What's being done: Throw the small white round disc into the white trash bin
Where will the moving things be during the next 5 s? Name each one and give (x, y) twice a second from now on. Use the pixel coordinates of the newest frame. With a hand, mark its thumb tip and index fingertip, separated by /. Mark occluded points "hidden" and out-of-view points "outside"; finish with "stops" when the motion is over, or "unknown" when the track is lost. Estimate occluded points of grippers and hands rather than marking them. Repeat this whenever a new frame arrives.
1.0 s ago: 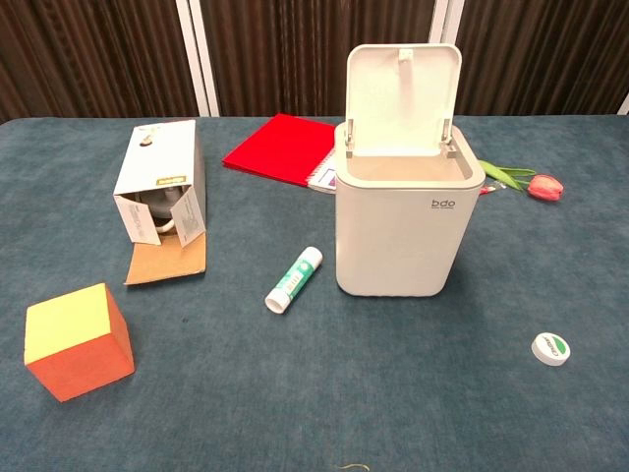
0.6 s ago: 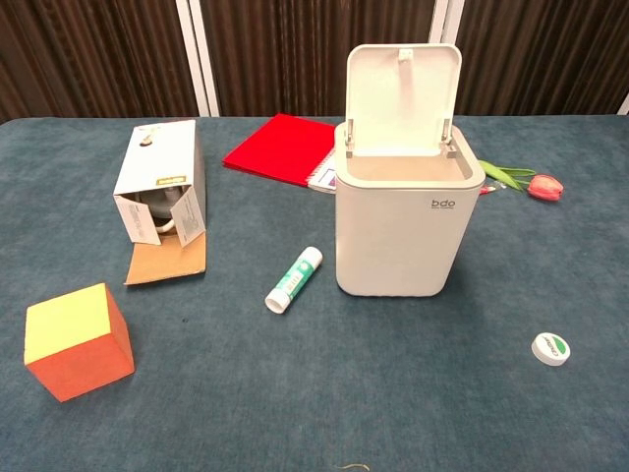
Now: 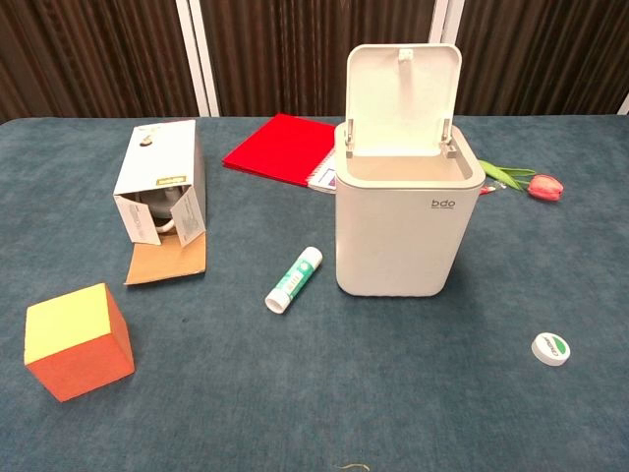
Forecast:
small white round disc with green logo: (550, 349) (550, 349) (550, 349) (550, 349) (547, 346) (555, 320) (585, 258) (564, 160) (476, 129) (445, 150) hidden
five-fingered robot hand: outside (625, 347)/(568, 279) (592, 363)/(541, 304) (570, 370)/(530, 320) (556, 364)/(527, 326) (563, 339)/(540, 305) (589, 278)/(572, 242) (567, 180)/(554, 141) (479, 148)/(467, 112) (454, 161)/(432, 111) (570, 89)/(604, 25)

